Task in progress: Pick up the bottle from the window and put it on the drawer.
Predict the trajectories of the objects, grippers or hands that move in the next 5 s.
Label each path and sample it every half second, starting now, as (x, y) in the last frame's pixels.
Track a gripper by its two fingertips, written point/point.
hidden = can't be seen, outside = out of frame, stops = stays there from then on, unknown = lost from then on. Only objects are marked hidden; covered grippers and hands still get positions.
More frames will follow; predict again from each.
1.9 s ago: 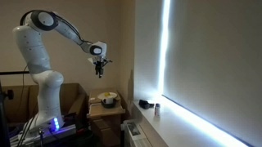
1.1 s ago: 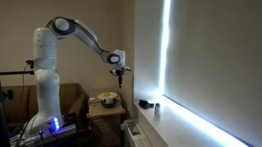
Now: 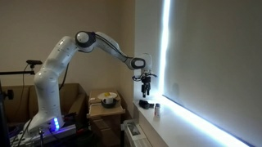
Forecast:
small white and orange bottle: (157, 110) (157, 110) (157, 110) (157, 110) (157, 110) (156, 109) (155, 108) (154, 101) (151, 86) (148, 88) (139, 91)
gripper: (145, 97)/(148, 95) (146, 100)/(151, 98) (148, 102)/(156, 102) (151, 103)/(161, 103) (151, 105)/(161, 105) (150, 110)/(160, 111) (152, 111)/(158, 112) (153, 101)/(158, 101) (150, 88)/(153, 87) (148, 90)/(151, 88) (139, 94)/(140, 92)

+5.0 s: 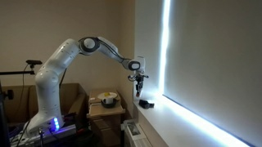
small white and orange bottle: (139, 91) (125, 94) (116, 95) (110, 95) (103, 98) (101, 101) (99, 102) (96, 104) (95, 106) stops
gripper: (139, 94)/(140, 92) (126, 96)/(126, 94) (115, 97)/(115, 95) (111, 96)/(110, 95) (103, 99)/(102, 98) (103, 103)/(102, 102) (101, 103)/(100, 101) (97, 106)/(97, 104) (96, 108)/(96, 106) (97, 108)/(97, 106) (98, 108)/(99, 104)

